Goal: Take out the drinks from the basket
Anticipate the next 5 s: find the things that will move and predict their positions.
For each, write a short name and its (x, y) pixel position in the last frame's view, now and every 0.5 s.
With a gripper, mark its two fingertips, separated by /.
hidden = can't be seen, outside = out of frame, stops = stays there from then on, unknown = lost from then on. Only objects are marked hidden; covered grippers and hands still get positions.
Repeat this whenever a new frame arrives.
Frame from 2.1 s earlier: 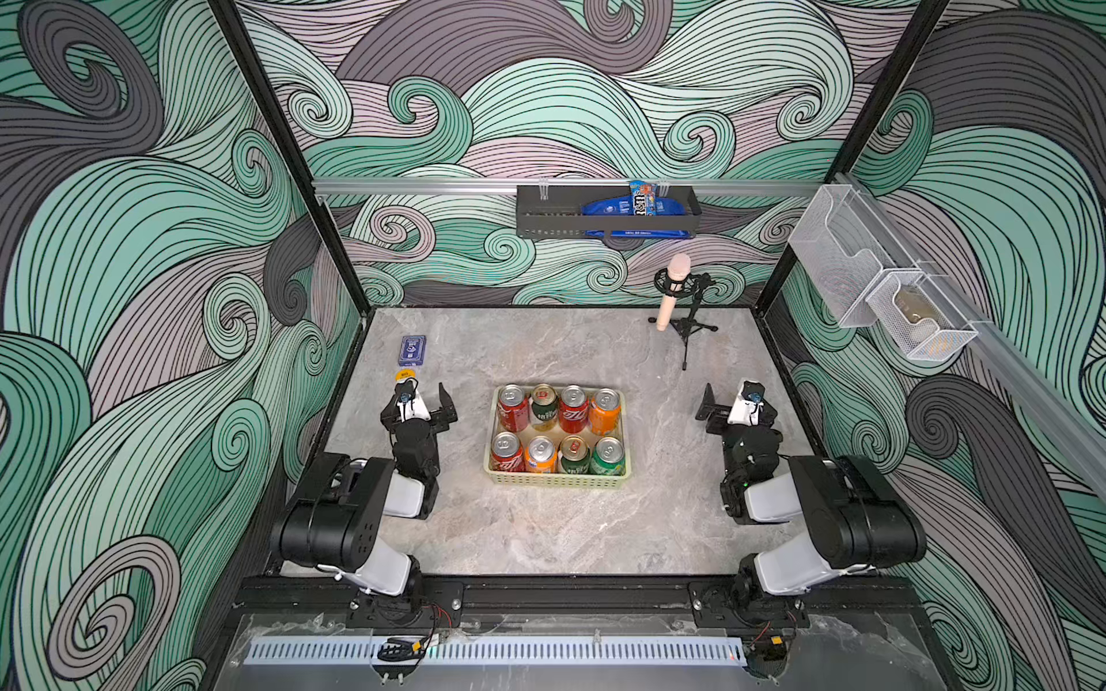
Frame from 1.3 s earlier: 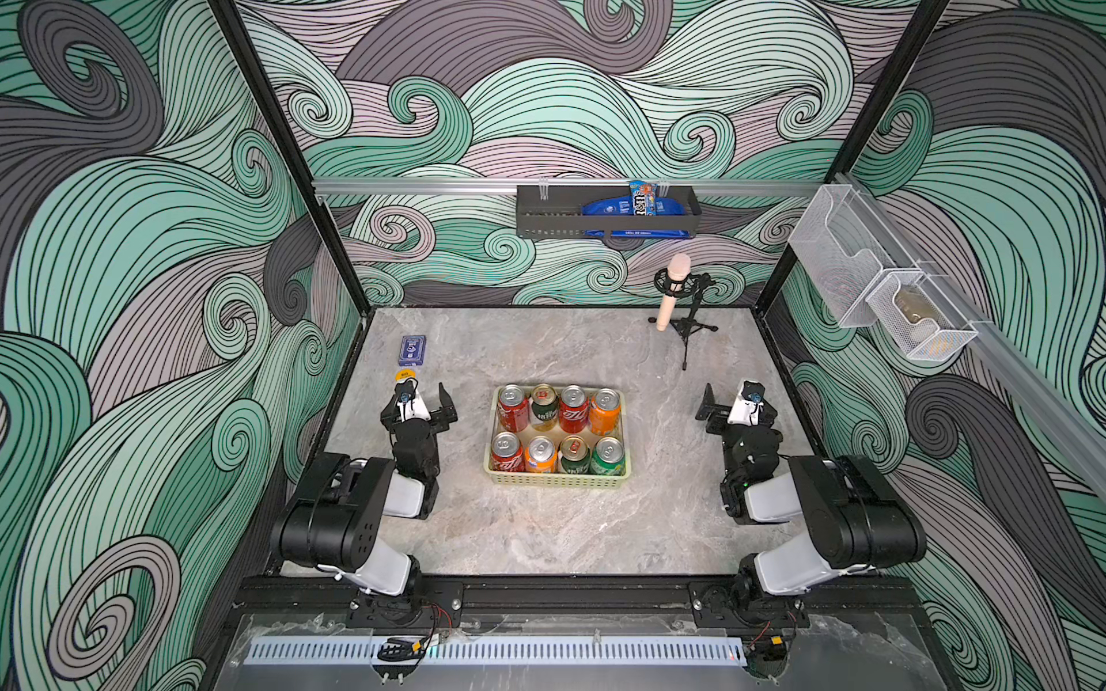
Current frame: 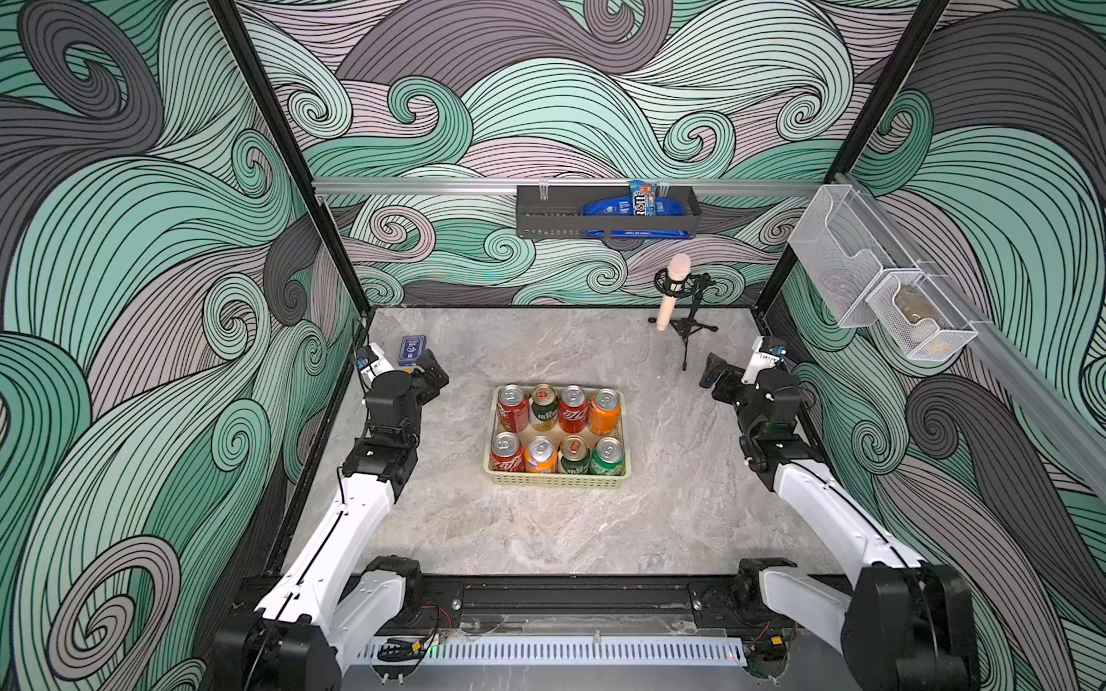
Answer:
robot's left gripper: (391, 378)/(430, 352) (447, 396)/(482, 380) (462, 404)/(497, 392) (470, 411)/(506, 401) (476, 427)/(513, 417) (478, 438)/(514, 427) stops
robot's right gripper: (709, 356)/(752, 369) (665, 382)/(702, 386) (625, 415)/(659, 407) (610, 438)/(646, 424) (606, 441)/(641, 426) (599, 449)/(632, 431) (595, 459)/(628, 439) (593, 464)/(626, 444) stops

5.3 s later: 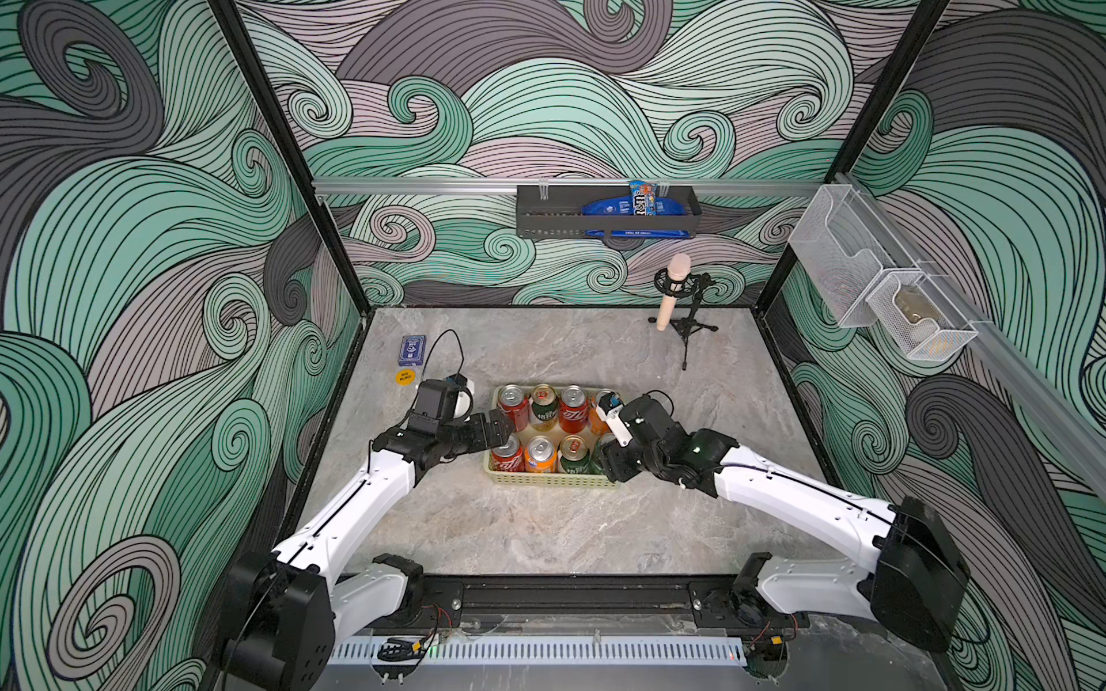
green soda can: (607, 454) (611, 437) (628, 423) (643, 430) (653, 444) (654, 462) (648, 475) stops
robot's left gripper: (476, 437)/(513, 427) (481, 425)/(517, 415) (492, 413)/(526, 403) (506, 414)/(539, 405) (506, 414)/(540, 405) (504, 419)/(538, 410) (503, 423)/(537, 413) (502, 423)/(536, 413) (500, 422)/(535, 413) (485, 409)/(522, 402) (478, 401)/(519, 395)
robot's right gripper: (595, 458)/(620, 443) (600, 431)/(627, 419) (619, 411)/(648, 401) (635, 412)/(666, 404) (644, 434)/(674, 427) (643, 449)/(672, 443) (636, 465)/(665, 459) (632, 468)/(663, 462) (625, 461)/(663, 456) (617, 458)/(655, 454) (613, 415)/(654, 409)

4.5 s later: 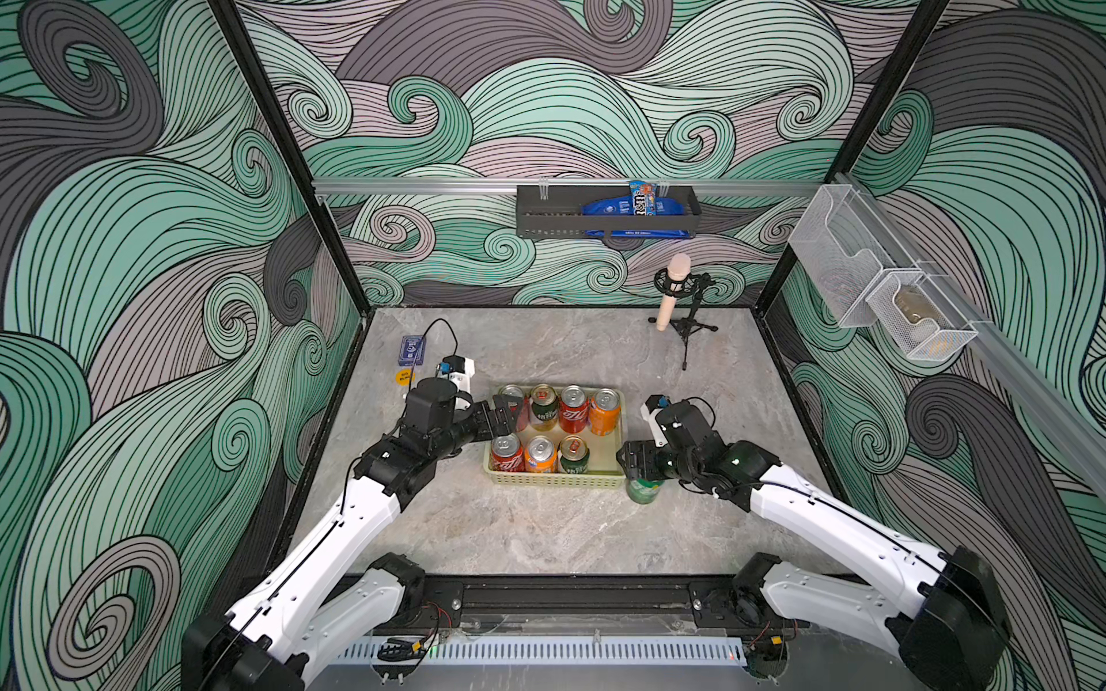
robot's left gripper: (485, 409)/(522, 402) (478, 401)/(519, 395) (474, 395)/(515, 389) (479, 398)/(517, 392) (483, 397)/(520, 391) (483, 396)/(520, 390) (483, 396)/(520, 390) (483, 397)/(520, 391) (483, 397)/(520, 391) (484, 397)/(521, 391) (509, 397)/(541, 392)
robot's right gripper: (617, 458)/(655, 454) (613, 415)/(654, 409) (598, 392)/(638, 381) (597, 393)/(634, 382) (595, 400)/(630, 388) (587, 404)/(622, 391) (588, 405)/(622, 392) (588, 409)/(619, 397) (589, 413)/(615, 404) (593, 408)/(619, 398) (599, 390)/(626, 381)

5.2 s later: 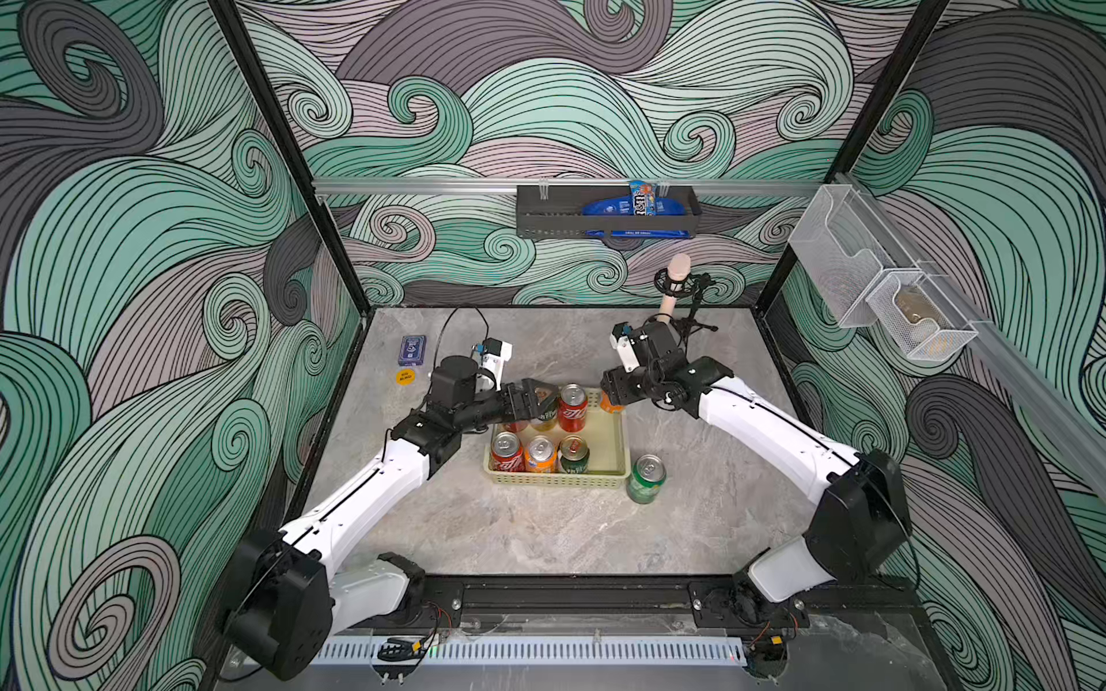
orange soda can: (615, 392) (626, 397) (637, 403) (648, 408) stops
robot's left gripper: (529, 396)/(558, 391) (564, 396)/(591, 393) (550, 393)/(583, 392) (510, 387)/(547, 385) (483, 395)/(522, 391) (481, 394)/(520, 390) (482, 394)/(521, 390) (480, 394)/(519, 390) (472, 391)/(512, 386) (457, 374)/(499, 370) (463, 381)/(506, 379)
robot's right gripper: (604, 385)/(631, 376) (619, 370)/(649, 362) (633, 384)/(663, 376) (633, 401)/(663, 396) (632, 406)/(661, 403) (629, 406)/(658, 403) (627, 405)/(662, 403) (625, 388)/(665, 386) (625, 389)/(665, 377) (622, 407)/(659, 392) (608, 413)/(643, 401)

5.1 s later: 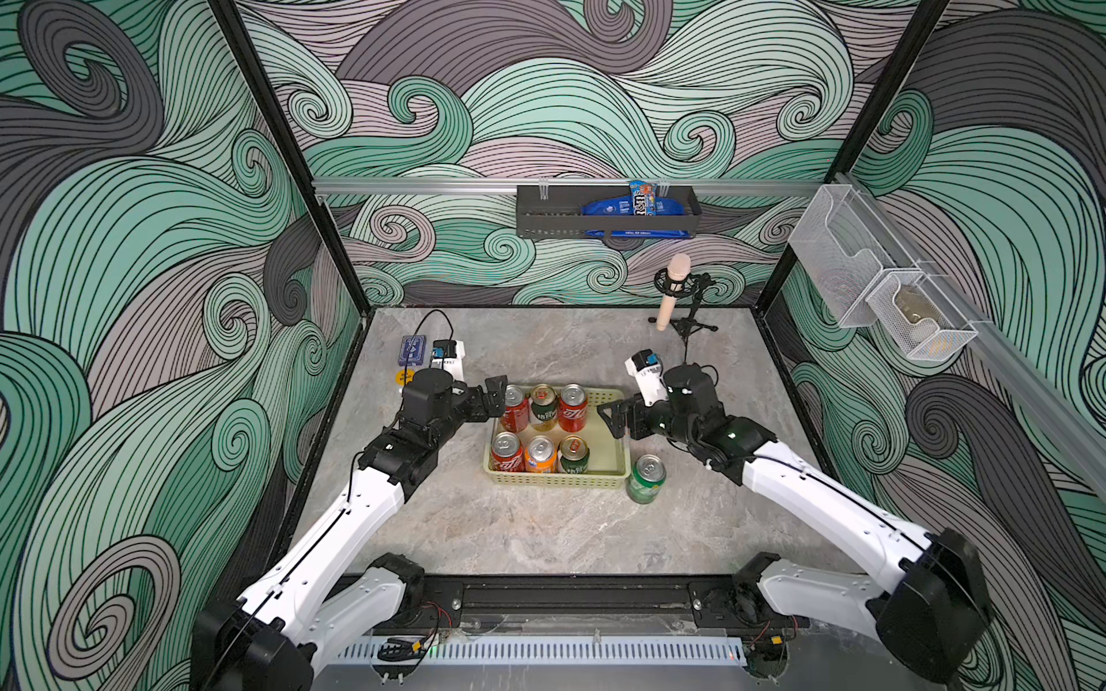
robot's right gripper: (599, 409)/(635, 398) (569, 399)/(606, 391) (562, 406)/(597, 394) (559, 407)/(594, 394) (560, 406)/(594, 394) (560, 414)/(591, 402) (569, 418)/(601, 406) (565, 411)/(598, 400) (560, 412)/(592, 401) (564, 408)/(590, 399) (573, 401)/(600, 393)

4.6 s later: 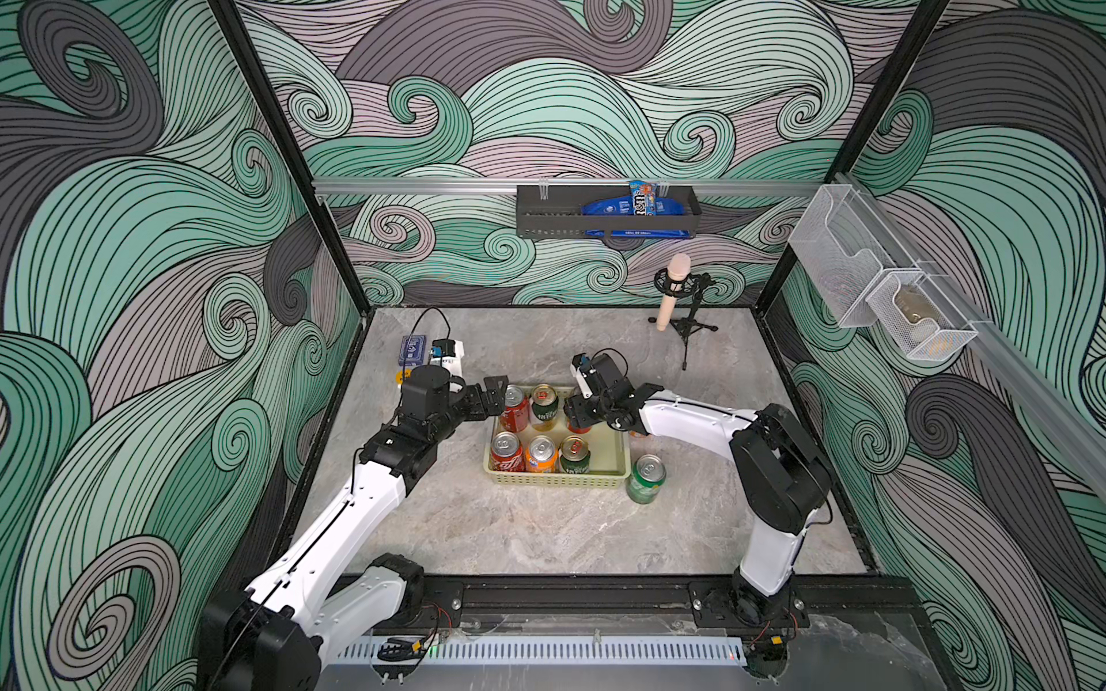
red cola can: (579, 411) (586, 401) (594, 384) (602, 368) (608, 359) (611, 361) (606, 362) (604, 369) stops
robot's left gripper: (465, 383)/(506, 379) (478, 385)/(516, 382) (511, 387)/(542, 383) (527, 360)/(559, 363) (526, 359)/(559, 367) (523, 357)/(557, 365) (520, 356)/(555, 364) stops
robot's right gripper: (566, 409)/(592, 401) (575, 395)/(602, 387) (590, 380)/(618, 373) (597, 366)/(626, 360) (597, 352)/(626, 347) (601, 356)/(629, 351) (596, 357)/(624, 355) (592, 365)/(619, 363) (590, 374)/(617, 372) (586, 378)/(614, 377) (581, 376)/(612, 375)

